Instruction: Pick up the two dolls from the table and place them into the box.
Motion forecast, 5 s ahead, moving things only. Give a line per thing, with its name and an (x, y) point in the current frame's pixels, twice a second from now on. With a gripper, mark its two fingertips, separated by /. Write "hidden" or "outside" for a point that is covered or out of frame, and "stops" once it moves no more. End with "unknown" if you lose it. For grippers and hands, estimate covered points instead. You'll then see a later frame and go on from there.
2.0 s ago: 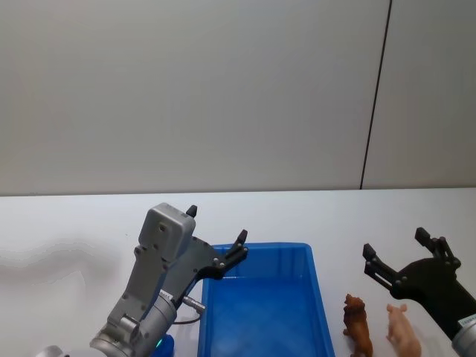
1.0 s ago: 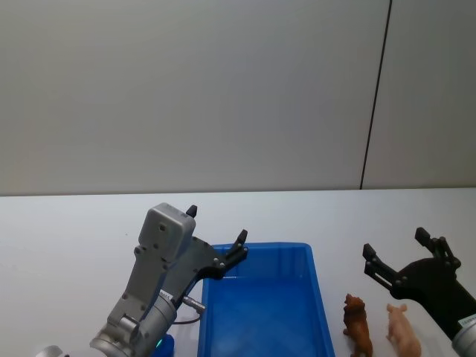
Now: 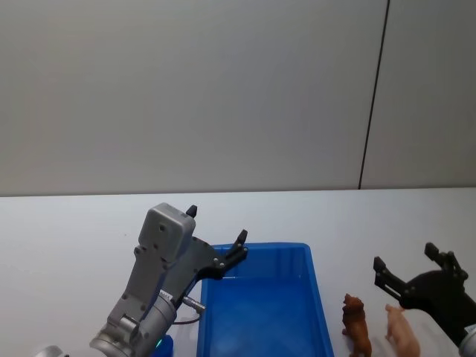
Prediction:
pink toy pig: (403, 333) (403, 333) (403, 333) (403, 333) (406, 329) (409, 307) (377, 278) (318, 269) (267, 331) (257, 347) (257, 347)
robot's right gripper: (377, 262)/(425, 248) (385, 290)/(431, 277) (380, 318)/(425, 304) (378, 343)/(415, 330) (399, 346)/(417, 341) (401, 320)/(420, 314) (366, 289)/(384, 282) (308, 281)/(324, 272) (261, 285)/(291, 264) (275, 280)/(315, 257) (314, 285)/(358, 265)

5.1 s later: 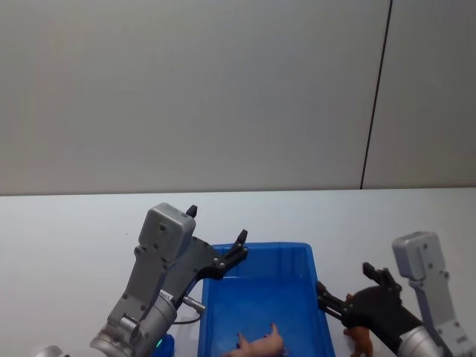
brown toy lion: (357, 327) (357, 327) (357, 327) (358, 326) (360, 317) (352, 287) (319, 267) (282, 299) (274, 306) stops
robot's left gripper: (193, 209)/(241, 233) (193, 209)/(241, 233) (193, 209)/(241, 233) (193, 209)/(241, 233) (193, 209)/(241, 233) (193, 209)/(241, 233) (193, 209)/(241, 233) (193, 209)/(241, 233) (193, 209)/(241, 233) (193, 209)/(241, 233) (187, 217)/(234, 240)
robot's right gripper: (322, 289)/(366, 271) (338, 313)/(384, 296) (338, 337)/(382, 321) (345, 350)/(372, 341) (357, 341)/(370, 337) (348, 307)/(361, 302) (311, 282)/(323, 275) (273, 282)/(301, 265) (291, 280)/(333, 260) (332, 278)/(378, 263) (349, 279)/(397, 266)

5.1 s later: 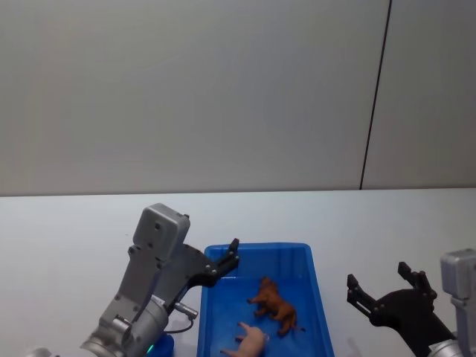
blue chess pawn: (158, 343) (158, 343) (158, 343) (158, 343) (156, 342) (155, 337) (163, 313) (200, 276) (222, 286) (234, 302) (236, 304)
robot's left gripper: (183, 221)/(231, 244) (153, 250)/(201, 268) (136, 290)/(184, 306) (131, 316)/(177, 331) (136, 320)/(166, 330) (145, 323)/(159, 328) (156, 297)/(167, 301) (198, 257)/(205, 261) (238, 234)/(263, 251) (247, 223)/(289, 253) (252, 222)/(294, 252)

